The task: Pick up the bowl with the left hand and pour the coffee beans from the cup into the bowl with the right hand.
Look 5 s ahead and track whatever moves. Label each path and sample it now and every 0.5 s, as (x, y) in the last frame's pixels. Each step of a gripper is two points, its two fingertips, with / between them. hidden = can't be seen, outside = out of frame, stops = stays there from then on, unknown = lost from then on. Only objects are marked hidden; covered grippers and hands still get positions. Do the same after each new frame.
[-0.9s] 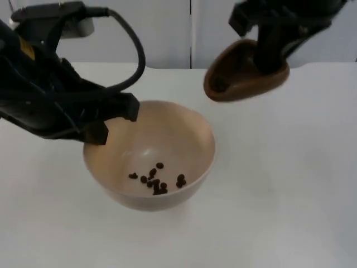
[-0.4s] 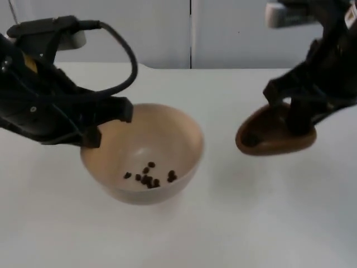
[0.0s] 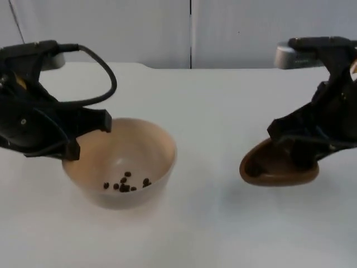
beige plastic bowl: (120, 163) (123, 178) stops
brown triangular wooden cup: (279, 162) (302, 152) (291, 183) (289, 192) stops
robot's left gripper: (71, 154)/(72, 154) (77, 170)/(78, 170) (80, 174)/(81, 174) (80, 174)/(81, 174) (66, 183)/(88, 181) (56, 159)/(92, 156) (18, 49)/(60, 41) outside outside outside outside
robot's right gripper: (294, 158)/(302, 157) (318, 152)/(326, 153) (308, 183)/(315, 184) (306, 193)/(314, 194) (303, 192)/(314, 194) (289, 182)/(325, 188) (321, 67)/outside outside outside stops

